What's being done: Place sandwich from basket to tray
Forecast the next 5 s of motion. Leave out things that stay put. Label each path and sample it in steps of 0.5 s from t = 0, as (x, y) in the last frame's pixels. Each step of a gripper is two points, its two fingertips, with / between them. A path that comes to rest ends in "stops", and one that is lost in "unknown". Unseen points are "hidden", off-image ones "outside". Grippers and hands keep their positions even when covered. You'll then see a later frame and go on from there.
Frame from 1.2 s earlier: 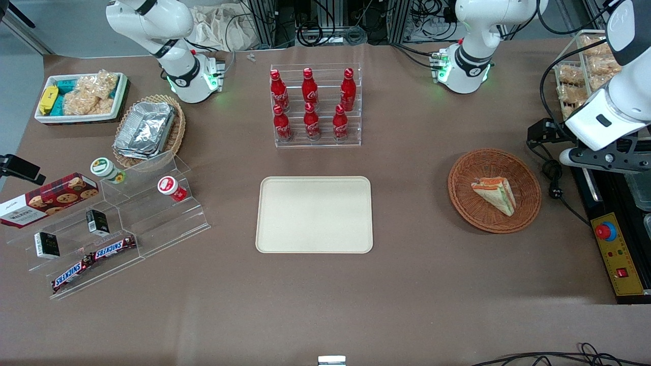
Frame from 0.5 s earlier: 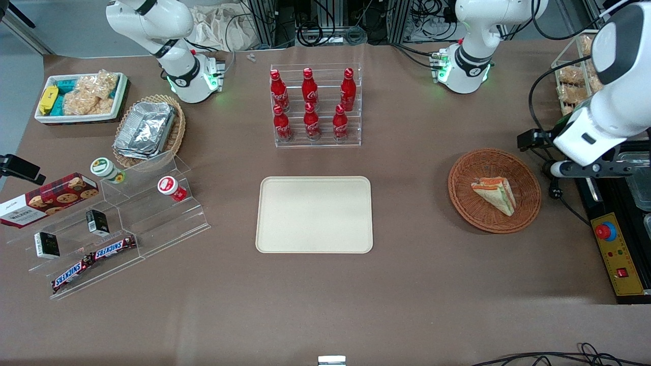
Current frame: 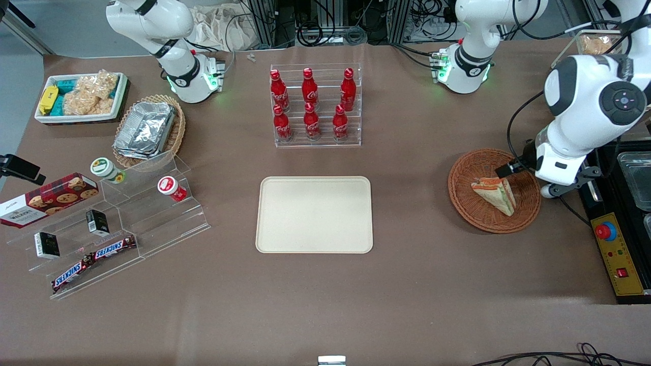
triangular sandwich: (495, 194) (495, 194) (495, 194) (483, 192) (465, 188) (447, 184) hidden hidden hidden (351, 209) (351, 209)
gripper: (501, 178)/(530, 165) (498, 201)/(512, 177) (504, 202)/(515, 178) (501, 208)/(507, 186) (503, 207)/(505, 198) (481, 196)/(484, 191) (382, 184)/(387, 181) (356, 207)/(361, 206) (348, 210)/(354, 209) (351, 212)/(377, 204) (413, 206)/(446, 192)

